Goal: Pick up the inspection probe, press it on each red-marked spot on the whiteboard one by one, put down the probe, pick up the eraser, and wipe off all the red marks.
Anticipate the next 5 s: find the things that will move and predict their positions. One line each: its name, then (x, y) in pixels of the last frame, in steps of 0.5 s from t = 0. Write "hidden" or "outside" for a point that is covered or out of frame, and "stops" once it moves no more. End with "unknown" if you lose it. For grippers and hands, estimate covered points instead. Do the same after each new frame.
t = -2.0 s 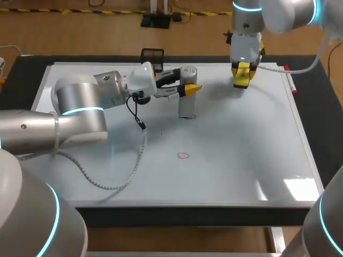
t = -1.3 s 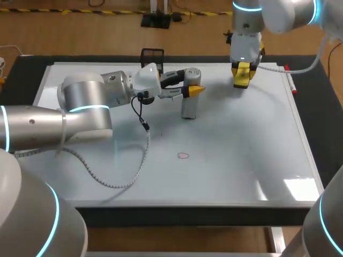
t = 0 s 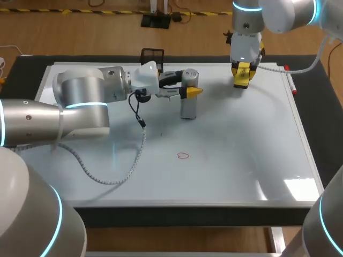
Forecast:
silver inspection probe: (189, 94) (177, 86) (157, 77) (121, 76) (101, 80) (98, 80) stops
yellow eraser: (243, 75) (243, 75) (243, 75) (243, 75) (243, 75) (227, 81) (208, 88) (190, 101) (178, 109) (179, 111) (186, 111)
robot's left gripper: (196, 81) (191, 75) (163, 62) (125, 59) (101, 64) stops
robot's right gripper: (244, 75) (244, 75) (244, 75) (244, 75) (244, 75) (235, 76) (209, 87) (187, 104) (175, 110) (176, 113) (183, 113)

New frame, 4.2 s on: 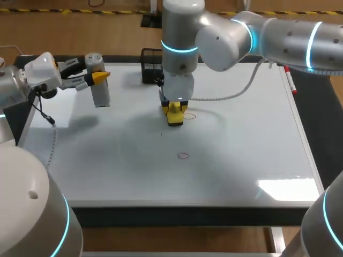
silver inspection probe: (98, 80) (98, 80) (98, 80) (98, 80) (98, 80) (98, 80) (98, 80) (98, 80) (100, 81) (118, 92) (147, 108)
yellow eraser: (175, 111) (182, 111) (188, 111) (198, 108) (204, 102) (209, 94) (215, 89) (221, 85) (224, 83) stops
robot's left gripper: (101, 64) (101, 64) (101, 64) (101, 64) (101, 64) (101, 64) (101, 64) (101, 64) (101, 64) (122, 77) (158, 95)
robot's right gripper: (175, 111) (178, 114) (187, 112) (201, 110) (204, 105) (210, 93) (218, 88) (224, 83) stops

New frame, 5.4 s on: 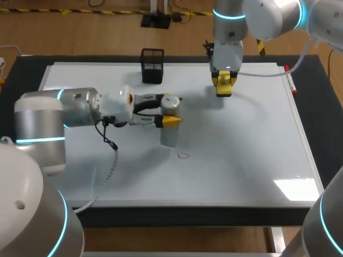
silver inspection probe: (170, 120) (178, 132) (183, 135) (184, 134) (184, 134) (183, 132) (168, 122) (135, 112) (101, 103) (83, 101) (83, 101)
yellow eraser: (224, 83) (224, 83) (224, 83) (224, 83) (224, 83) (224, 83) (224, 83) (224, 83) (224, 83) (223, 83) (218, 88)
robot's left gripper: (177, 107) (186, 119) (191, 122) (191, 122) (192, 124) (192, 122) (176, 107) (139, 88) (100, 83) (84, 87) (84, 87)

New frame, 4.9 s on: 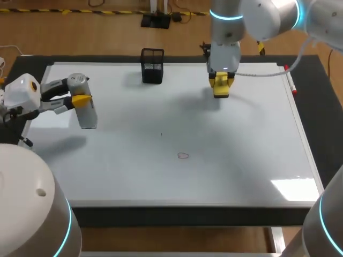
yellow eraser: (221, 84) (207, 102) (190, 124) (178, 142) (176, 149) (180, 151) (184, 152) (196, 153) (199, 145) (199, 140) (198, 129)
robot's right gripper: (222, 84) (208, 102) (189, 123) (178, 144) (170, 151) (172, 152) (184, 152) (196, 153) (199, 145) (199, 140) (199, 140)

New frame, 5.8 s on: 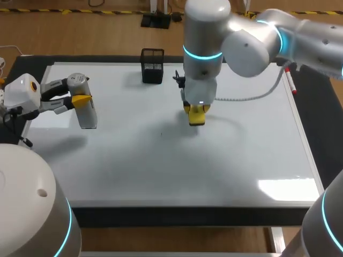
yellow eraser: (197, 111) (192, 94) (188, 77) stops
robot's right gripper: (197, 111) (193, 91) (189, 77) (190, 75) (189, 75) (190, 76) (197, 73) (210, 64) (220, 52) (229, 38) (234, 37)

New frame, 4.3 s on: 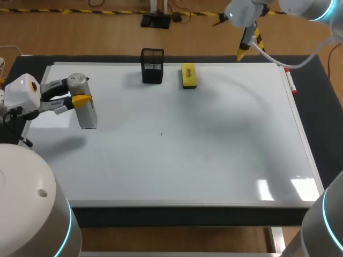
silver inspection probe: (83, 101) (83, 101) (83, 102) (91, 88) (107, 63) (125, 42) (139, 29) (146, 30) (148, 35) (150, 42) (151, 49)
robot's left gripper: (84, 87) (84, 87) (84, 87) (92, 72) (110, 45) (130, 24) (143, 13) (150, 15) (151, 20) (153, 28) (154, 34)
robot's right gripper: (226, 43) (234, 36) stops

